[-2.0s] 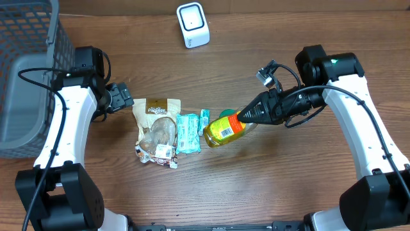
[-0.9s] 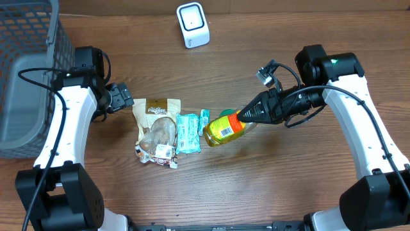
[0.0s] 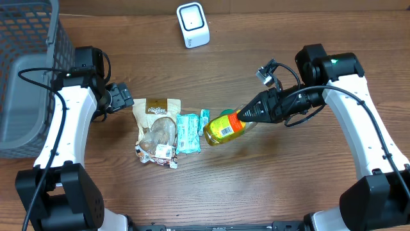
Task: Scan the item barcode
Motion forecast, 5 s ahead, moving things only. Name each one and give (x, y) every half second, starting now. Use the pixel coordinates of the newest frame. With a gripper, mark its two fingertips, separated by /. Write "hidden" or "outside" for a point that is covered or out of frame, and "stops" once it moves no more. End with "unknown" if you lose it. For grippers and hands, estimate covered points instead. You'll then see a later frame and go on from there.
yellow liquid bottle with silver cap: (229, 126) (234, 116) (242, 76) (202, 17) hidden hidden hidden hidden (196, 5) (194, 4) hidden
robot's right gripper: (238, 119)/(242, 119) (242, 110)/(247, 108) (246, 74)/(255, 72) (206, 32)/(216, 25) (194, 14)/(202, 7) (193, 20)/(199, 12) (197, 8)/(202, 1) (200, 7)/outside (201, 18)/(205, 10) (201, 21)/(205, 14) (199, 15)/(204, 7)

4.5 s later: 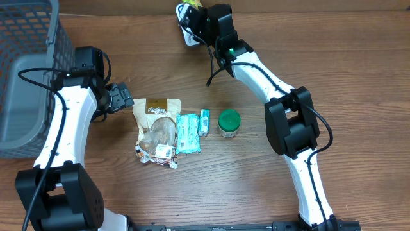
yellow liquid bottle with silver cap: (194, 4) hidden hidden (224, 8) (190, 26) (197, 33) (239, 57) (280, 81) (307, 95) (310, 96) (313, 97)
robot's right gripper: (201, 21)/(205, 14) (199, 15)/(204, 7) (231, 4)/outside (226, 12)/(235, 9) (202, 27)/(209, 25) (207, 35)/(214, 32) (265, 72)/(274, 72) (297, 85)/(306, 86) (307, 85)/(317, 86) (309, 82)/(318, 83) (313, 83)/(323, 84)

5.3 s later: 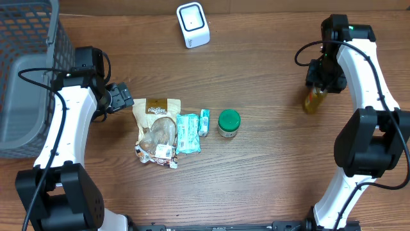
white jar with green lid: (229, 123) (229, 123) (229, 123) (229, 123) (229, 123) (229, 123) (229, 123) (230, 123) (231, 123) (235, 119) (237, 117)
robot's right gripper: (312, 89)/(328, 93) (308, 74)/(342, 81) (274, 59)/(306, 67) (241, 85)/(271, 88) (225, 108)/(255, 108) (224, 104)/(254, 107) (218, 115)/(249, 116) (221, 124)/(248, 124) (227, 121)/(245, 121) (231, 116)/(249, 116) (227, 115)/(256, 115)

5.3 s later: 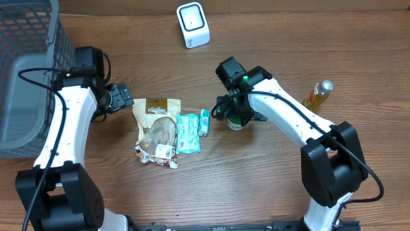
white jar with green lid: (237, 117) (237, 117) (236, 117) (235, 117) (233, 120) (233, 121) (233, 121) (233, 121) (235, 121) (235, 123) (229, 125)
robot's right gripper: (227, 116)/(257, 115) (227, 118)/(255, 114) (228, 114)/(251, 114) (230, 114)/(249, 115) (228, 118)/(247, 119) (222, 117)/(251, 120) (226, 121)/(249, 124) (225, 119)/(247, 122) (229, 122)/(246, 124) (236, 114)/(253, 118) (216, 126)/(233, 134)

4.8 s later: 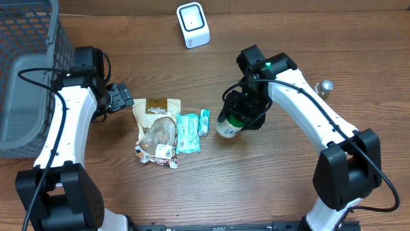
white jar with green lid: (231, 124) (226, 127) (221, 129) (216, 132) (214, 132) (212, 133) (210, 132) (213, 128) (236, 104) (233, 51) (214, 17)
robot's right gripper: (223, 121)/(240, 128) (210, 126)/(226, 136) (208, 126)/(223, 136) (207, 127)/(222, 137) (206, 127)/(220, 138) (203, 127)/(217, 139) (201, 126)/(215, 138) (206, 122)/(221, 132) (229, 102)/(247, 104) (227, 58)/(248, 55) (207, 17)/(227, 13)

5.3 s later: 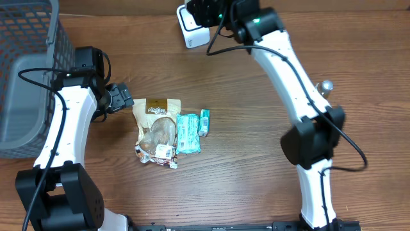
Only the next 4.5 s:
white jar with green lid: (196, 5) hidden (191, 2) (190, 4) hidden hidden hidden hidden (276, 97) (272, 96)
robot's right gripper: (196, 11)/(213, 7) (193, 6)/outside (192, 2)/outside (192, 5)/outside (192, 11)/(207, 6) (193, 6)/(208, 1) (216, 17)/(235, 13) (252, 94)/(270, 92) (269, 97)/(287, 98) (263, 90)/(291, 90)

